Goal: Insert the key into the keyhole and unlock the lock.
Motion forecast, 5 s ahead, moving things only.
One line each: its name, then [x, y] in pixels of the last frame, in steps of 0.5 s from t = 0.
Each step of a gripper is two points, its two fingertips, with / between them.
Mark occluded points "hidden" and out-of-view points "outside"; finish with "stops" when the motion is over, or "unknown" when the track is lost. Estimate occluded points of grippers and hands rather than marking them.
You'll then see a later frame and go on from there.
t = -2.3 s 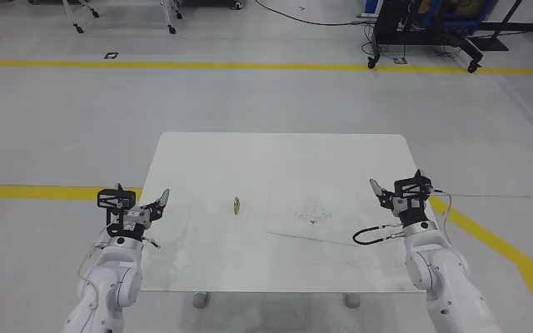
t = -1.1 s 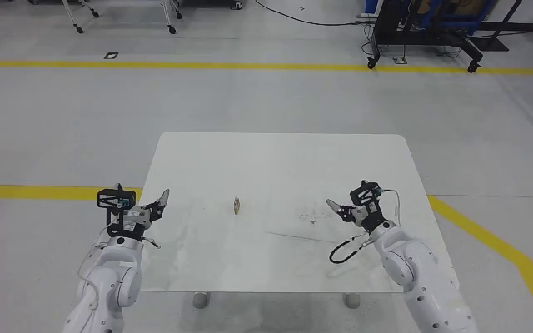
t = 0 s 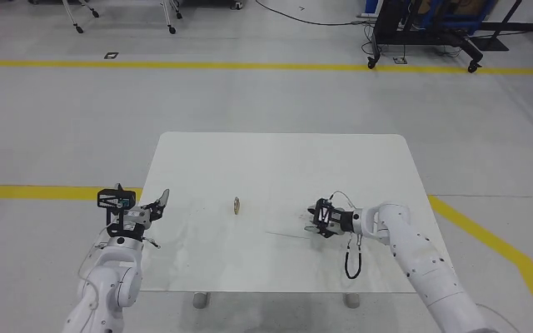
small silver key: [312, 221] [313, 220] [313, 218] [314, 214] [309, 206] [311, 194] [311, 188] [309, 190] [295, 189] [279, 192] [273, 196]
robot's left gripper: [122, 185]/[175, 192] [122, 185]/[175, 192] [122, 185]/[175, 192] [122, 185]/[175, 192] [122, 185]/[175, 192] [122, 185]/[175, 192] [186, 195]/[213, 195] [218, 193]/[234, 186] [245, 193]/[242, 192] [256, 196]/[254, 202] [263, 200]/[264, 205]
robot's right gripper: [306, 231]/[310, 210] [309, 222]/[309, 221] [309, 220]/[309, 220] [311, 214]/[311, 214] [306, 204]/[306, 204] [311, 184]/[311, 184] [311, 184]/[311, 184] [311, 184]/[311, 184] [292, 187]/[292, 186] [284, 183]/[283, 183] [273, 188]/[273, 187]

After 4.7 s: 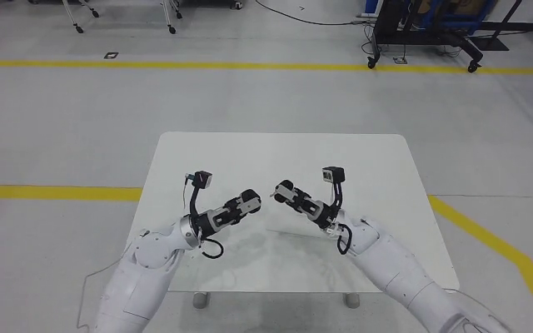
small silver key: [275, 194] [272, 197] [269, 201] [267, 202] [266, 202] [267, 201] [267, 204] [267, 217] [271, 233] [274, 236] [279, 228]
robot's left gripper: [260, 197]/[259, 202] [264, 200]/[265, 204] [266, 202]/[267, 205] [267, 202]/[267, 202] [267, 202]/[267, 202] [267, 203]/[267, 203] [264, 200]/[264, 200] [265, 221]/[265, 221] [271, 237]/[271, 238] [272, 239]/[272, 239] [266, 224]/[273, 244]
robot's right gripper: [276, 187]/[276, 187] [270, 191]/[270, 190] [269, 193]/[269, 193] [267, 197]/[267, 196] [266, 198]/[266, 198] [276, 199]/[267, 193] [281, 201]/[271, 192] [289, 235]/[289, 208] [278, 238]/[278, 226] [274, 236]/[274, 236] [281, 227]/[281, 227]

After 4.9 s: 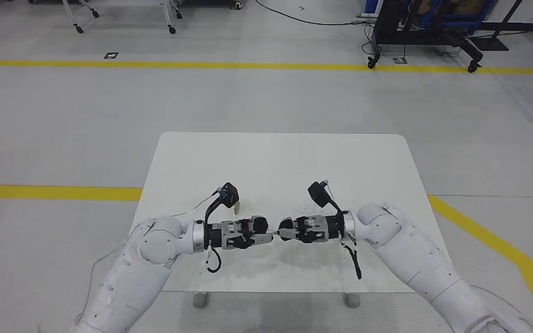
brass padlock: [236, 206] [236, 206] [236, 206] [236, 206] [238, 205] [239, 203] [240, 203] [244, 203] [250, 202] [256, 197] [261, 185]
small silver key: [277, 232] [291, 213] [291, 213] [291, 213] [291, 213] [291, 213] [291, 213] [291, 213] [291, 213] [287, 207] [279, 191]
robot's left gripper: [269, 227]/[273, 241] [252, 209]/[267, 238] [210, 204]/[244, 229] [228, 203]/[243, 211] [233, 202]/[245, 208] [238, 201]/[239, 201] [237, 202]/[242, 204] [239, 199]/[243, 201] [245, 195]/[246, 195] [261, 196]/[262, 197] [267, 176]/[267, 176]
robot's right gripper: [277, 233]/[277, 232] [293, 213]/[293, 213] [293, 213]/[293, 213] [293, 213]/[293, 213] [293, 213]/[293, 213] [293, 213]/[293, 213] [293, 213]/[293, 213] [293, 213]/[293, 213] [293, 213]/[293, 213] [292, 211]/[292, 211] [282, 192]/[282, 192]

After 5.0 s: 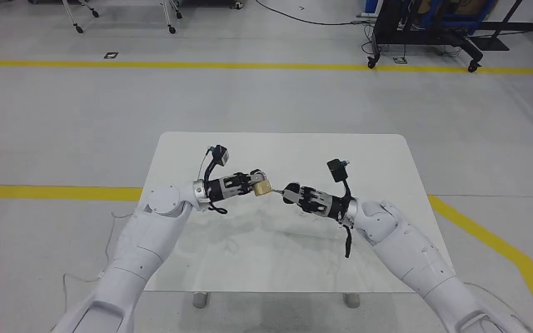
brass padlock: [261, 185] [263, 185] [265, 184] [266, 184] [271, 179] [266, 172] [270, 176] [271, 178] [272, 178] [268, 174] [267, 171]
small silver key: [279, 191] [286, 184] [292, 176] [299, 169] [286, 179] [277, 187] [278, 186] [278, 185] [277, 185] [273, 182] [272, 180]
robot's left gripper: [267, 176]/[267, 176] [269, 184]/[269, 184] [268, 176]/[267, 175] [272, 177]/[272, 177] [274, 173]/[274, 172] [268, 165]/[268, 165] [273, 169]/[273, 169] [274, 170]/[274, 169] [277, 172]/[277, 171] [272, 168]/[272, 167] [267, 160]/[267, 160]
robot's right gripper: [282, 192]/[282, 192] [287, 174]/[287, 173] [291, 165]/[290, 165] [303, 170]/[302, 170] [289, 180]/[289, 180] [280, 189]/[280, 189] [280, 186]/[280, 186] [277, 187]/[277, 188] [279, 185]/[279, 185] [275, 178]/[287, 195] [289, 171]/[274, 202]

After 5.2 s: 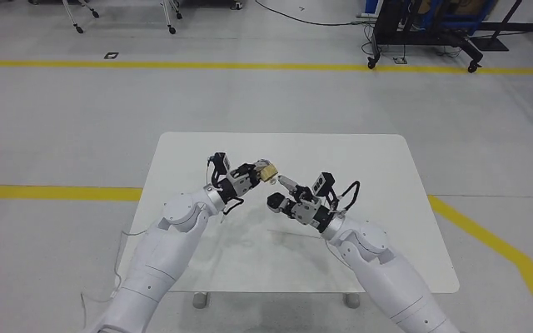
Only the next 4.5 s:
brass padlock: [267, 171] [269, 171] [269, 172] [270, 173] [271, 173] [272, 172] [280, 184] [292, 205] stops
small silver key: [272, 180] [273, 181] [274, 181] [274, 182] [276, 182] [280, 180] [287, 193] [297, 216] stops
robot's left gripper: [270, 162]/[270, 161] [273, 163]/[273, 163] [274, 163]/[274, 163] [275, 165]/[275, 164] [278, 166]/[278, 166] [274, 162]/[274, 162] [276, 166]/[276, 166] [295, 194]/[296, 194] [290, 201]/[295, 200] [259, 182]/[297, 171]
robot's right gripper: [281, 175]/[269, 199] [273, 181]/[270, 186] [276, 178]/[271, 186] [274, 183]/[274, 183] [282, 177]/[282, 178] [288, 172]/[287, 173] [322, 154]/[291, 189] [344, 146]/[313, 181] stops

